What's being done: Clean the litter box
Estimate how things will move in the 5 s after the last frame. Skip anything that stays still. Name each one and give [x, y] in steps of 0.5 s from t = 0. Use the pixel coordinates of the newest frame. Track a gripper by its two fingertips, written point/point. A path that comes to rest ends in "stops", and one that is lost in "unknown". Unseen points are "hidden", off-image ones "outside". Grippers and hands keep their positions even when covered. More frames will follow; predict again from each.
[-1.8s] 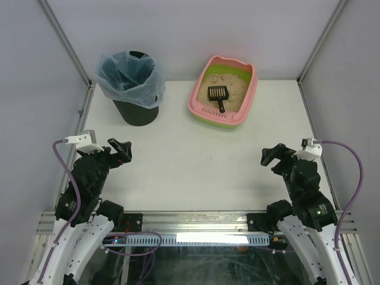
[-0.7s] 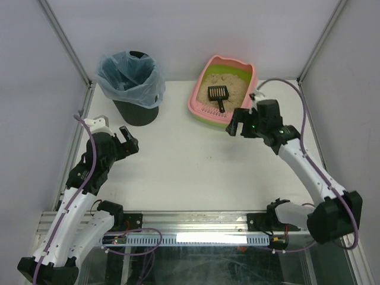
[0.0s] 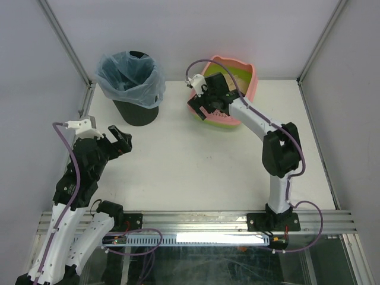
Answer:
pink and green litter box: [223, 91] [223, 91] [222, 96] [220, 107] [210, 128] [206, 136] stops
black slotted scoop: hidden hidden hidden [215, 112] [205, 131] [201, 141] stops
robot's left gripper: [108, 142]/[130, 135] [109, 143]/[131, 135] [109, 143]/[131, 135] [109, 143]/[130, 135] [108, 143]/[130, 135] [108, 143]/[130, 135] [108, 142]/[129, 134] [115, 137]/[135, 132] [163, 143]/[183, 145] [168, 144]/[188, 146] [175, 136]/[192, 139]
robot's right gripper: [199, 113]/[212, 100] [198, 118]/[207, 105] [200, 122]/[208, 110] [196, 138]/[204, 125] [184, 163]/[192, 149] [184, 174]/[193, 156] [190, 172]/[203, 155] [216, 146]/[236, 144] [223, 152]/[242, 152] [224, 153]/[243, 152] [225, 159]/[243, 158]

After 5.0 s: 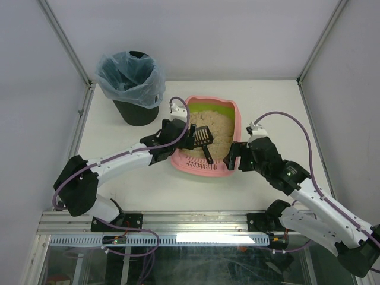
pink and green litter box: [206, 136] [212, 137] [216, 137] [220, 137] stops
black bin with blue liner: [132, 87] [132, 87] [132, 87] [132, 87] [132, 87] [136, 91] [142, 95] [146, 100] [149, 103] [152, 107] [152, 107]
black slotted scoop: [203, 141] [209, 142] [213, 143] [215, 143] stops
robot's left gripper: [175, 136]/[192, 139] [177, 138]/[193, 142] [193, 151]/[210, 157] [158, 107]/[179, 108] [135, 69]/[155, 71] [146, 80]/[156, 83] [153, 84]/[155, 84] [178, 106]/[179, 107] [163, 99]/[179, 107] [155, 85]/[172, 93] [182, 91]/[194, 99]
robot's right gripper: [225, 159]/[243, 158] [224, 162]/[242, 160] [226, 159]/[244, 159] [228, 158]/[246, 158] [227, 161]/[245, 160] [227, 163]/[244, 161] [226, 162]/[244, 160] [226, 162]/[244, 160] [228, 160]/[247, 159] [228, 152]/[243, 151] [223, 151]/[235, 150]

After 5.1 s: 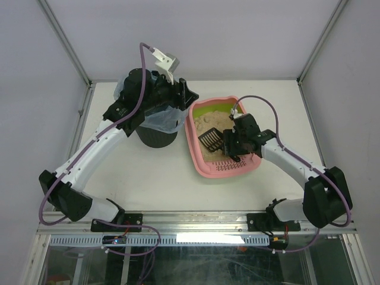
black slotted scoop: [216, 143] [222, 138] [226, 135] [226, 137] [225, 138] [221, 136] stops
robot's left gripper: [186, 88]/[199, 95] [195, 95]/[206, 102] [210, 121]/[219, 132] [214, 131]/[220, 145] [218, 142]/[221, 150] [221, 143]/[222, 144] [223, 138]/[224, 139] [223, 140]/[225, 141] [223, 140]/[224, 140] [222, 140]/[224, 140] [220, 138]/[227, 142]
robot's right gripper: [224, 153]/[234, 152] [227, 152]/[231, 152] [229, 151]/[233, 151] [227, 152]/[231, 153] [226, 153]/[229, 153] [225, 148]/[237, 149] [231, 140]/[242, 145] [236, 132]/[242, 138] [235, 131]/[239, 135] [231, 131]/[234, 133] [233, 131]/[234, 132]

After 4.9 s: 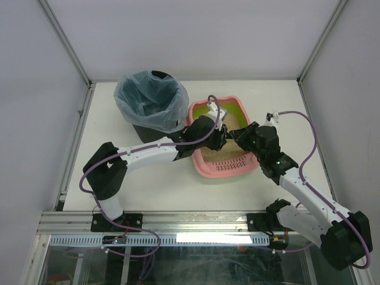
pink and green litter box: [221, 137] [221, 137] [221, 137] [221, 137] [220, 138] [220, 138] [220, 138] [220, 138] [217, 137] [213, 137] [213, 137]
black slotted scoop: [219, 134] [231, 128] [236, 129] [239, 131] [239, 128] [238, 128] [235, 130] [234, 129] [225, 129] [219, 132] [217, 138]
beige litter clump: hidden hidden hidden hidden [228, 132] [228, 132] [227, 133] [225, 133] [217, 133] [210, 135] [208, 139]
robot's left gripper: [220, 138]/[226, 142] [203, 117]/[219, 122] [192, 123]/[205, 126] [187, 131]/[198, 134] [189, 132]/[196, 133] [185, 133]/[196, 136] [184, 131]/[196, 134] [173, 117]/[187, 121] [177, 95]/[194, 100] [176, 99]/[192, 103] [171, 100]/[188, 104]
robot's right gripper: [232, 131]/[233, 132] [241, 124]/[242, 125] [243, 124]/[245, 125] [246, 126]/[248, 126] [244, 120]/[246, 120] [239, 118]/[240, 118] [234, 119]/[236, 118] [232, 118]/[234, 118] [228, 122]/[230, 123] [222, 127]/[224, 128] [225, 135]/[226, 135]

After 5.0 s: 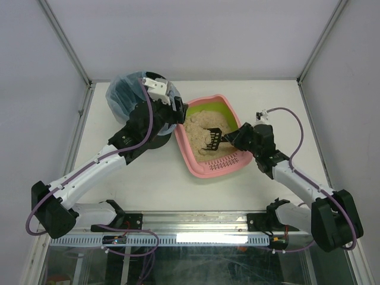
black slotted scoop: [217, 139] [217, 138] [224, 137] [225, 134] [222, 134] [220, 132] [225, 120] [204, 101] [176, 79] [158, 71] [167, 76]
beige litter clump: [208, 139] [208, 137] [215, 133] [217, 131] [213, 131] [212, 130] [217, 121] [197, 105] [170, 86] [142, 96] hidden
robot's left gripper: [171, 100]/[187, 104] [165, 99]/[182, 101] [160, 97]/[179, 99] [159, 97]/[178, 99] [159, 97]/[179, 99] [154, 96]/[174, 97] [143, 94]/[163, 93] [113, 89]/[133, 82] [112, 92]/[132, 85] [110, 91]/[130, 84] [114, 89]/[135, 84]
robot's right gripper: [225, 135]/[226, 136] [230, 136]/[231, 137] [239, 138]/[239, 139] [239, 136]/[239, 137] [240, 135]/[240, 136] [242, 134]/[242, 135] [244, 126]/[244, 128] [224, 86]/[224, 87] [187, 70]/[189, 70] [168, 67]/[170, 65] [179, 71]/[181, 70]

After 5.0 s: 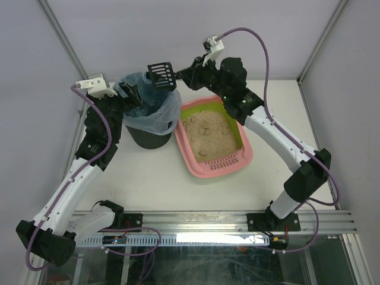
black slotted scoop: [167, 76] [214, 90] [229, 119] hidden hidden hidden [211, 119] [211, 116] [221, 115] [222, 125] [220, 126]
robot's left gripper: [115, 89]/[135, 84] [142, 88]/[160, 89] [183, 107]/[197, 110] [165, 100]/[180, 102] [143, 97]/[160, 97] [119, 96]/[138, 91] [122, 96]/[141, 92] [127, 97]/[146, 93] [130, 97]/[149, 94] [133, 97]/[152, 95] [134, 98]/[153, 96]
robot's right gripper: [180, 71]/[182, 70] [229, 87]/[230, 87] [235, 117]/[237, 117] [221, 109]/[223, 109] [217, 110]/[218, 109] [214, 116]/[216, 115] [206, 109]/[208, 108] [211, 106]/[213, 106] [221, 103]/[223, 103] [221, 115]/[223, 115] [222, 115]/[223, 115]

